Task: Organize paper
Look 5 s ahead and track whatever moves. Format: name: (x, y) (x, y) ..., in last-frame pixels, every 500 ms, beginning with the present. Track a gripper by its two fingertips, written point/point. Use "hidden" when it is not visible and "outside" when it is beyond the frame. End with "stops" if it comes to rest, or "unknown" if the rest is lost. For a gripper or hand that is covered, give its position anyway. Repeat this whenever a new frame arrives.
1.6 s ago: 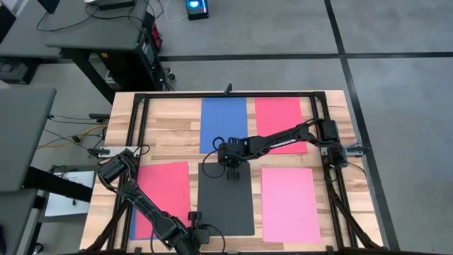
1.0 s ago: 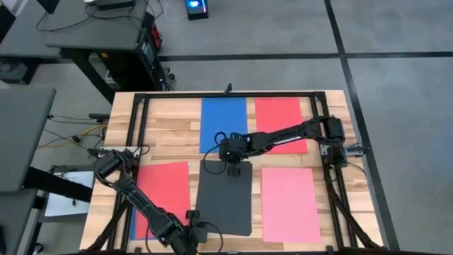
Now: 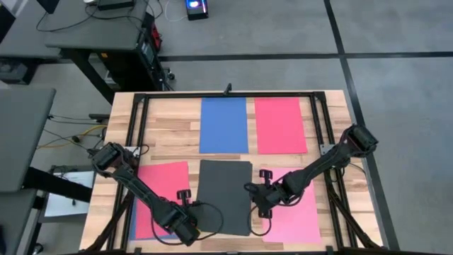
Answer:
robot's left gripper: (196, 213)/(196, 213) (193, 213)/(193, 213) (194, 214)/(194, 214) (196, 218)/(196, 218) (191, 215)/(191, 215) (192, 212)/(192, 212) (194, 210)/(194, 210) (199, 192)/(199, 192) (199, 177)/(199, 177) stops
robot's right gripper: (253, 195)/(253, 195) (254, 212)/(254, 212) (254, 213)/(254, 213) (251, 213)/(251, 213) (254, 214)/(254, 214) (256, 214)/(256, 214) (254, 215)/(254, 215) (254, 180)/(254, 180) (256, 165)/(256, 165) (254, 167)/(254, 167) (253, 169)/(253, 169)

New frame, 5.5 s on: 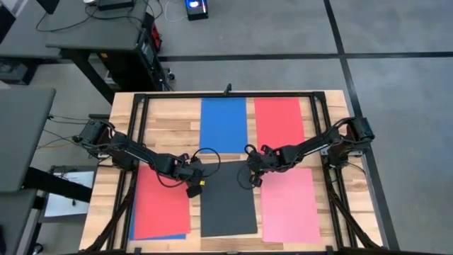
robot's left gripper: (199, 175)/(199, 175) (200, 173)/(200, 173) (197, 173)/(197, 173) (196, 172)/(196, 172) (198, 192)/(198, 192) (175, 210)/(175, 210) (190, 237)/(190, 238) (193, 228)/(194, 239) (177, 221)/(180, 232) (187, 227)/(189, 239) (189, 226)/(192, 238)
robot's right gripper: (251, 169)/(251, 169) (249, 168)/(249, 168) (251, 169)/(251, 169) (249, 171)/(249, 171) (235, 182)/(235, 182) (219, 206)/(219, 206) (217, 213)/(216, 209) (221, 214)/(218, 206) stops

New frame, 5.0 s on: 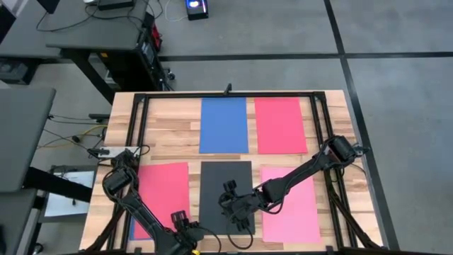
red paper sheet: (162, 200) (162, 200) (161, 199) (161, 199) (160, 198) (160, 198) (161, 198) (160, 197) (166, 187) (183, 166) (207, 132)
robot's left gripper: (189, 226)/(192, 238) (186, 221)/(189, 232) (182, 214)/(185, 225) (173, 210)/(177, 219) (170, 212)/(173, 222) (169, 213)/(173, 223) (169, 213)/(173, 223) (172, 216)/(176, 226) (182, 212)/(185, 225) (163, 162)/(167, 178) (161, 154)/(164, 167)
robot's right gripper: (222, 213)/(218, 203) (222, 213)/(219, 203) (222, 212)/(219, 202) (221, 211)/(219, 201) (203, 212)/(200, 203) (183, 205)/(181, 196) (182, 203)/(180, 196) (180, 198)/(180, 198) (172, 194)/(172, 194) (180, 170)/(180, 170) (213, 120)/(213, 120)

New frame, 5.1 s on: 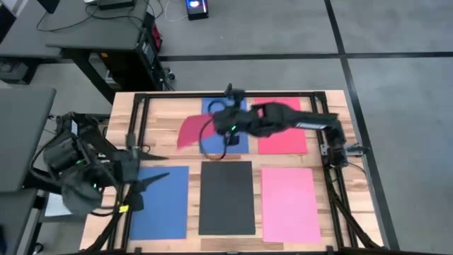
red paper sheet: (210, 127) (254, 94) (266, 93) (268, 96) (269, 97) (269, 98) (275, 96) (279, 96) (275, 99) (272, 98) (272, 96)
robot's left gripper: (164, 156)/(166, 169) (219, 151)/(217, 160) (224, 115)/(223, 119) (228, 97)/(229, 107) (230, 86)/(233, 97) (228, 89)/(231, 99) (230, 96)/(232, 106) (240, 106)/(240, 115) (250, 104)/(249, 111) stops
robot's right gripper: (218, 114)/(218, 114) (262, 83)/(262, 83) (273, 81)/(273, 81) (267, 87)/(267, 87) (267, 95)/(267, 95) (269, 90)/(269, 90) (279, 74)/(279, 74) (283, 83)/(283, 83) (274, 86)/(274, 86) (273, 86)/(273, 86) (276, 83)/(276, 83)

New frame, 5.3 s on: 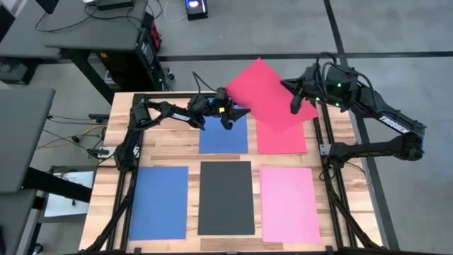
red paper sheet: (271, 95) (273, 104) (274, 113) (276, 119) (279, 124) (279, 125) (280, 124) (281, 124) (282, 126) stops
robot's left gripper: (252, 102)/(249, 110) (252, 106)/(252, 106) (261, 106)/(261, 106) (264, 108)/(264, 108) (265, 119)/(265, 119) (261, 112)/(261, 112) (260, 112)/(260, 112) (260, 111)/(260, 111) (257, 112)/(257, 112) (250, 114)/(251, 118) (250, 118)/(251, 122)
robot's right gripper: (280, 82)/(280, 82) (287, 92)/(287, 92) (292, 109)/(292, 109) (297, 107)/(297, 107) (304, 118)/(304, 118) (303, 122)/(303, 122) (306, 119)/(306, 119) (305, 120)/(305, 120) (305, 119)/(305, 119) (304, 118)/(304, 118) (299, 120)/(300, 119)

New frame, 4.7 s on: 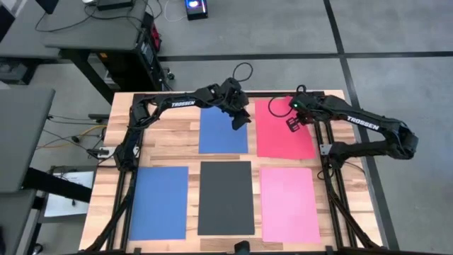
robot's left gripper: (250, 116)/(251, 120) (249, 120)/(250, 125) (247, 124)/(248, 129) (242, 125)/(242, 128) (225, 129)/(225, 129) stops
robot's right gripper: (302, 117)/(302, 117) (295, 121)/(298, 118) (295, 119)/(301, 115) (284, 133)/(287, 127) (274, 163)/(274, 163) (273, 166)/(273, 166) (271, 164)/(271, 164) (263, 158)/(263, 158) stops

